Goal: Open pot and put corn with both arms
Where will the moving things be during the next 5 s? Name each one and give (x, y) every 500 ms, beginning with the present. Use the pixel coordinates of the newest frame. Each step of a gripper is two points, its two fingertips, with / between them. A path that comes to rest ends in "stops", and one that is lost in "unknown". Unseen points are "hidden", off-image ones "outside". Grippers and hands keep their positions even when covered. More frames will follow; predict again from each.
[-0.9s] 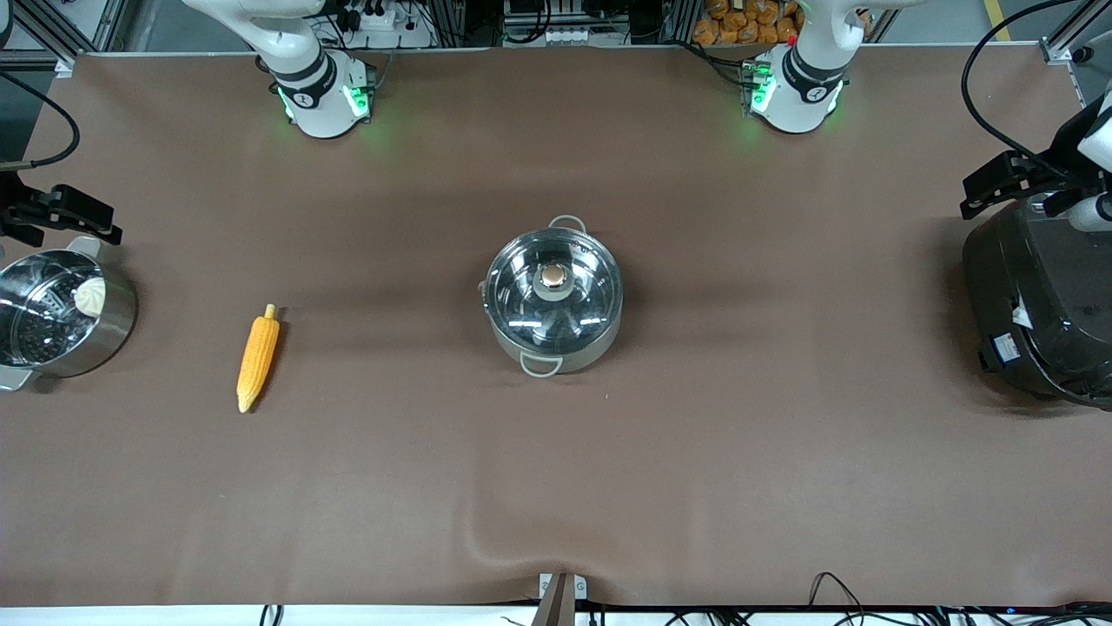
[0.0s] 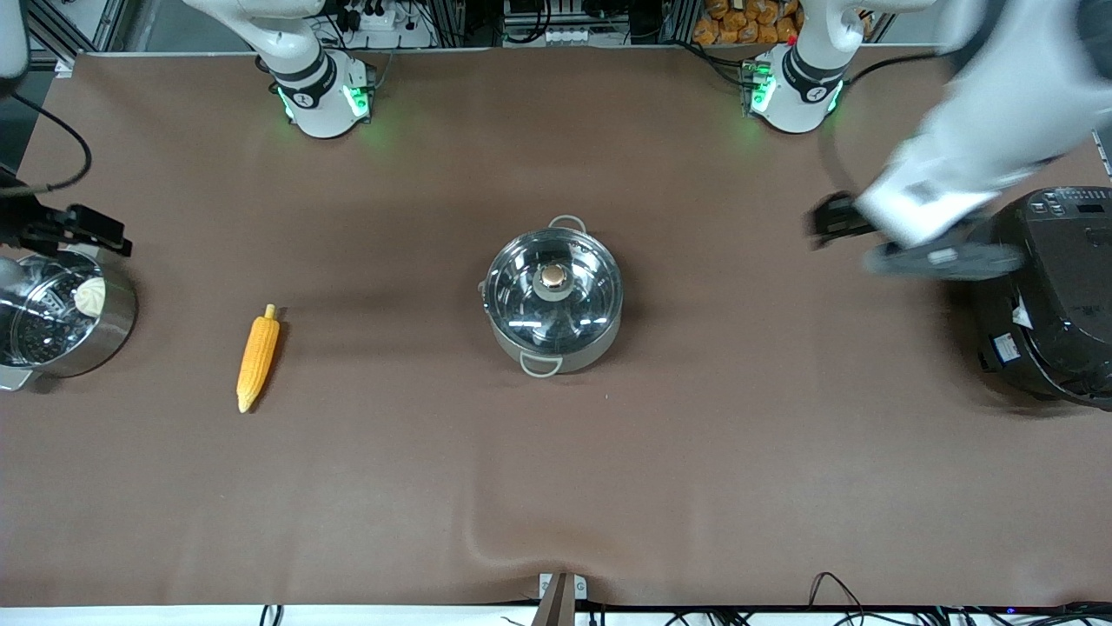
yellow corn cob: (257, 358) (257, 358) (257, 358) (257, 358) (257, 358) (257, 360) (287, 347) (312, 341) (336, 337) (349, 332) (422, 311)
glass pot lid with knob: (553, 289) (553, 289) (553, 289) (553, 289) (553, 289) (553, 289) (553, 289) (553, 288) (554, 287) (575, 274) (680, 282)
robot's left gripper: (824, 243)/(894, 246) (615, 294)/(673, 281) (540, 314)/(589, 294) (529, 294)/(578, 275) (532, 287)/(579, 268) (534, 287)/(580, 269) (537, 287)/(577, 271) (540, 286)/(568, 274) (541, 285)/(565, 275) (560, 265)/(586, 254) (655, 268)/(683, 255)
robot's right gripper: (59, 250)/(127, 250) (130, 302)/(186, 302) (176, 335)/(225, 335) (213, 344)/(258, 344) (229, 343)/(271, 343) (246, 346)/(267, 345) (269, 334)/(288, 333) (330, 318)/(350, 318) (329, 319)/(349, 319) (339, 316)/(360, 317) (397, 299)/(418, 297)

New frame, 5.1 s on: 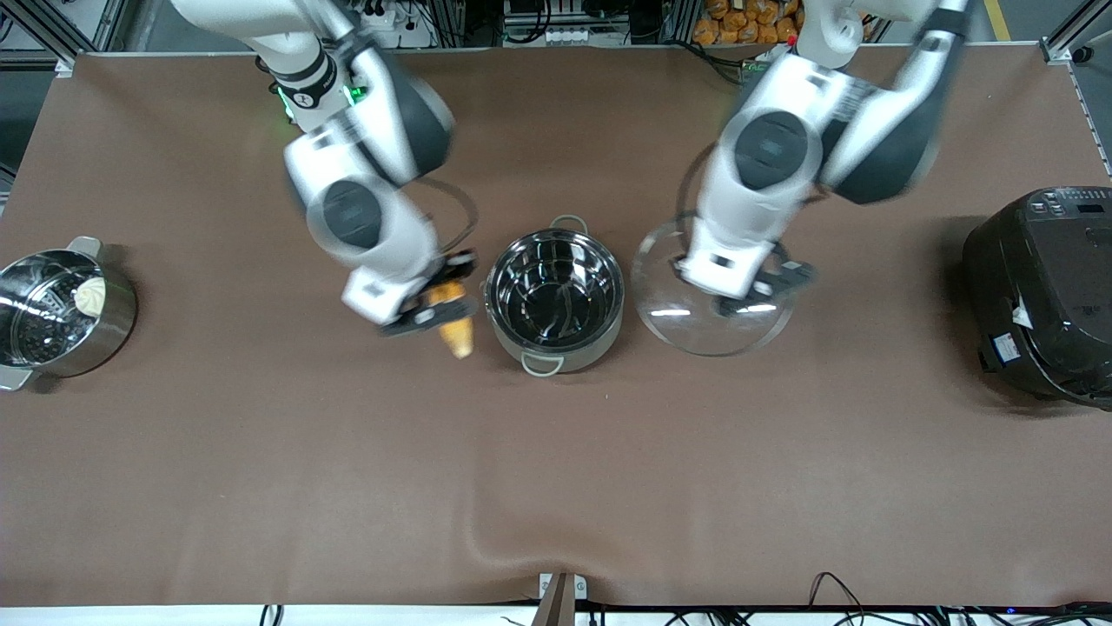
yellow corn cob: (445, 304) (537, 293) (559, 297) stops
glass pot lid with knob: (712, 285) (756, 314) (775, 327) stops
robot's left gripper: (699, 279)/(728, 266) (757, 316)/(782, 306) (770, 324)/(793, 316) (763, 326)/(787, 317) (768, 333)/(813, 316) (826, 295)/(885, 275) (855, 256)/(920, 237) (875, 254)/(943, 241) (922, 245)/(993, 238) (922, 230)/(993, 226) (948, 222)/(1021, 221)
robot's right gripper: (433, 285)/(453, 280) (525, 272)/(543, 263) (538, 288)/(555, 279) (532, 284)/(549, 276) (521, 287)/(559, 270) (461, 308)/(512, 291) (279, 345)/(337, 326) (173, 297)/(238, 285) (105, 226)/(173, 220) (71, 222)/(143, 216) (51, 218)/(123, 214)

